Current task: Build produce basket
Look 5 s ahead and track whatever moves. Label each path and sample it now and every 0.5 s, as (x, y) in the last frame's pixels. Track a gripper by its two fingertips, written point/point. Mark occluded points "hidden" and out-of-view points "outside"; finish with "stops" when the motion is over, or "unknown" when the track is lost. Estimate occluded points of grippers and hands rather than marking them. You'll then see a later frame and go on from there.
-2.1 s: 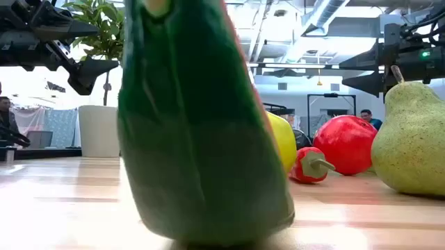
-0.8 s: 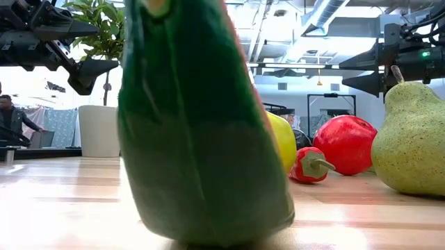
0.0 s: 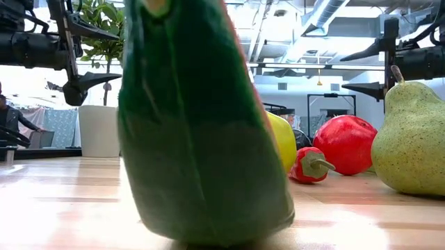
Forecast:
robot's left gripper: (122, 76)/(121, 43) (121, 79)/(123, 47) (123, 53)/(117, 18) outside outside outside outside outside outside outside outside
robot's right gripper: (341, 67)/(342, 94) (341, 66)/(341, 93) (342, 62)/(341, 90) (361, 7)/(350, 36) outside outside (354, 44)/(372, 60) (384, 35)/(410, 54) (388, 36)/(412, 55) (402, 33)/(415, 55) (391, 38)/(406, 58)

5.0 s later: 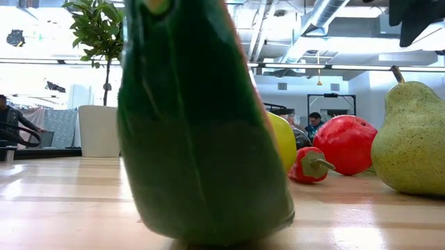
watermelon slice: (200, 125) (200, 125) (166, 128) (135, 131) (146, 107) (251, 3) (220, 13) (213, 65) (213, 98) (215, 116) (214, 123)
robot's left gripper: outside (188, 70)/(255, 0) (151, 147)/(245, 79) (162, 145)/(186, 130) (196, 106)/(207, 98) outside (216, 17)/(218, 16) (213, 67)/(214, 66) (212, 101)/(213, 101) (212, 116)/(213, 116) (213, 125)/(215, 125)
robot's right gripper: (391, 38)/(406, 58) (383, 49)/(399, 65) (382, 57)/(397, 72) (381, 59)/(397, 73) (382, 58)/(397, 73) (404, 6)/(406, 37) outside/(401, 28) (371, 7)/(386, 33) (358, 16)/(376, 39) stops

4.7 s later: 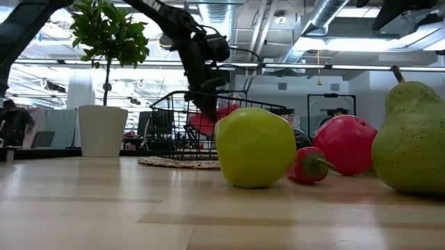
watermelon slice: (215, 121) (214, 125) (214, 135) (216, 140) stops
yellow-green apple: (255, 147) (255, 147) (255, 147) (255, 147) (255, 147) (255, 147) (255, 147) (256, 147) (251, 146) (238, 147) (235, 130)
robot's left gripper: (213, 122)/(214, 122) (215, 126)/(217, 126) (213, 133)/(215, 134) (212, 133)/(217, 135) (221, 104)/(227, 105) (228, 46)/(230, 33) (238, 8)/outside (266, 74)/(280, 40) (258, 142)/(276, 144) (239, 148)/(249, 150) (233, 140)/(245, 139)
robot's right gripper: (357, 17)/(375, 40) (356, 17)/(375, 39) (356, 16)/(375, 39) (357, 16)/(376, 39) (360, 14)/(379, 38) (382, 1)/(395, 30) outside/(427, 14) outside/(444, 6) outside outside outside

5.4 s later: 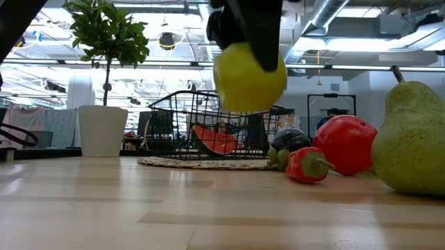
yellow-green apple: (250, 77) (253, 45) (244, 68) (238, 96) (234, 121) (234, 132) (234, 140) (235, 144) stops
robot's left gripper: (250, 83)/(267, 73) (249, 41)/(268, 31) (243, 69)/(259, 69) (230, 106)/(243, 107) (232, 121)/(245, 123) (231, 122)/(247, 124) (234, 120)/(250, 122) (239, 97)/(256, 98) (247, 69)/(265, 65) (254, 55)/(273, 45) (271, 1)/outside
robot's right gripper: outside outside outside outside/(442, 17) outside/(429, 22) stops

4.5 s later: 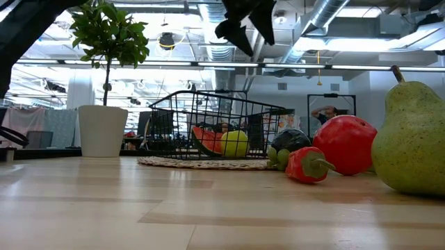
robot's left gripper: (254, 55)/(273, 45) (271, 1)/outside outside outside outside outside outside outside outside outside outside
robot's right gripper: outside/(430, 20) outside/(428, 20) outside/(425, 18) outside/(425, 17) outside/(423, 17) outside/(402, 13) outside/(373, 14) outside outside outside outside

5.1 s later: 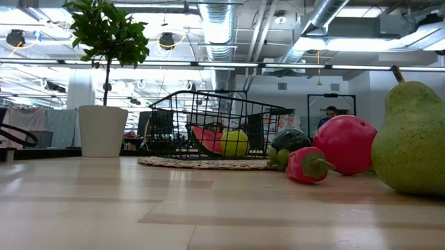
red pomegranate: (346, 144) (346, 144) (346, 144) (346, 144) (346, 144) (346, 144) (346, 145) (350, 128) (340, 102) (292, 72) (225, 70)
robot's left gripper: outside outside (290, 12)/outside (328, 61)/(352, 39) (345, 83)/(370, 73) (342, 119)/(367, 118) (339, 131)/(361, 136) (338, 133)/(358, 135) (348, 81)/(370, 75) (295, 61)/(310, 59) (216, 59)/(226, 62)
robot's right gripper: outside outside/(385, 14) outside/(412, 3) outside outside outside outside outside stops

